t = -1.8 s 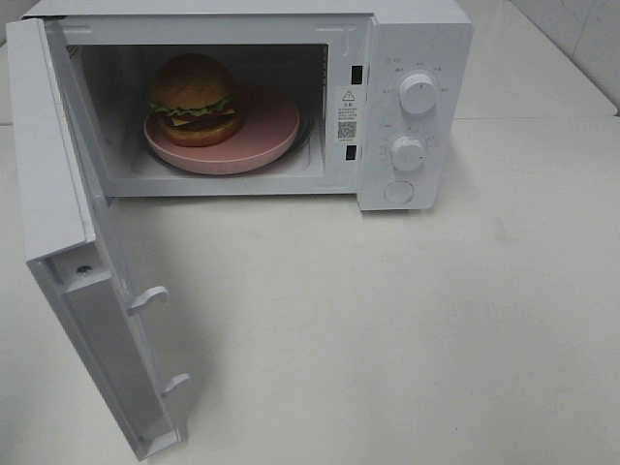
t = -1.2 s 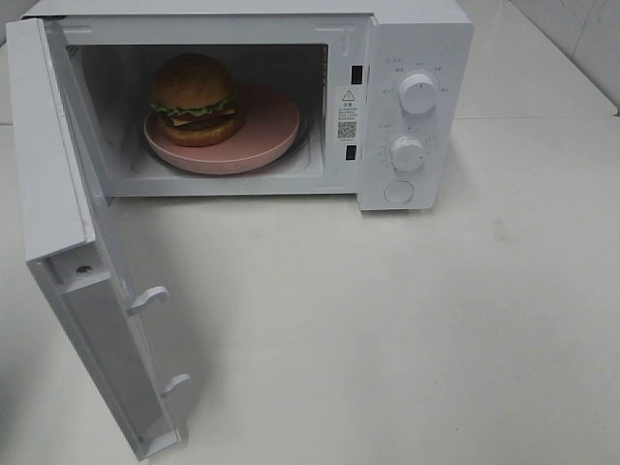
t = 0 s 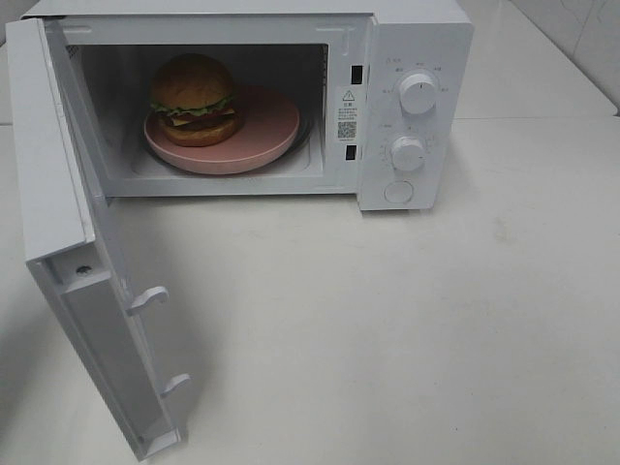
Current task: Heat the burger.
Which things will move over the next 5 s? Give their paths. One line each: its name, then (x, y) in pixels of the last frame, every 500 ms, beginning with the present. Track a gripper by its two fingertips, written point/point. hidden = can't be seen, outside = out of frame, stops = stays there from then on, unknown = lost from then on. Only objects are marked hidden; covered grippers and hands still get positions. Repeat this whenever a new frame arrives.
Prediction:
white microwave door: (85, 232) (107, 225) (199, 155) (202, 141) (205, 127) (205, 123) stops
left gripper: outside (37, 155)/(43, 171) (93, 116)/(99, 128) (164, 93)/(170, 104) (235, 70)/(241, 80) (289, 67)/(296, 77) (319, 64)/(326, 73) (319, 76)/(327, 84) (307, 108)/(318, 116) (261, 193)/(276, 203) (126, 207)/(138, 220)

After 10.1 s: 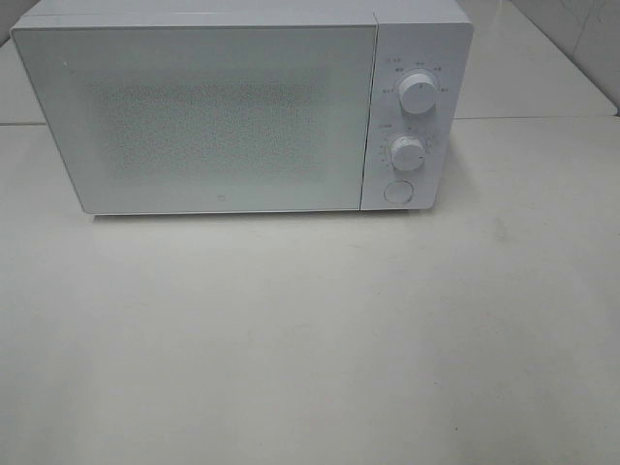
right gripper: outside outside outside (561, 125)/(602, 125) (506, 147)/(560, 148) (451, 170)/(518, 171) (413, 158)/(478, 160) (387, 151)/(452, 152) (378, 142)/(442, 143) (373, 146)/(436, 146) (379, 146)/(434, 147)

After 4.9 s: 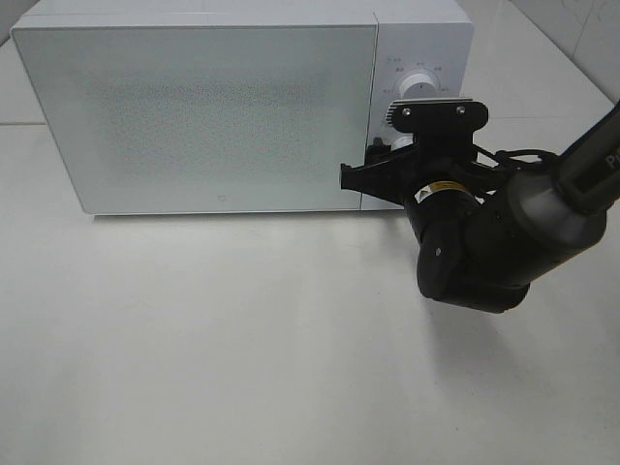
right gripper: (377, 145)/(435, 146) (385, 146)/(429, 148) (391, 144)/(424, 153) (399, 139)/(418, 164) (410, 137)/(406, 168) (411, 137)/(404, 168) (411, 137)/(404, 168) (410, 136)/(404, 171) (385, 140)/(387, 161) (359, 145)/(370, 151) (351, 157)/(369, 149)

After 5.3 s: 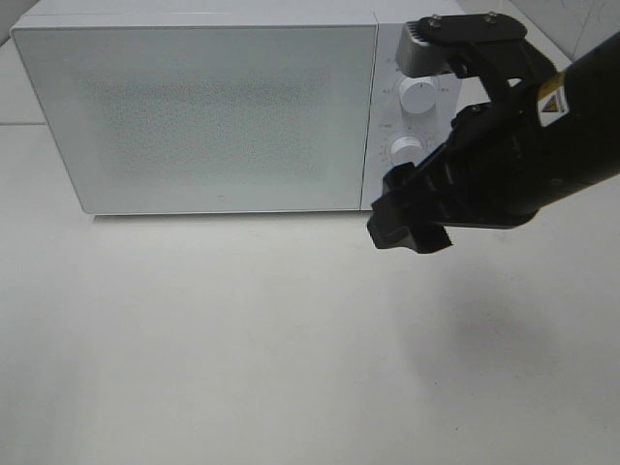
right gripper: (387, 182)/(405, 170) (499, 257)/(550, 189) (607, 246)/(618, 236) outside outside outside outside outside outside (564, 85)/(573, 72) (538, 133)/(549, 121)

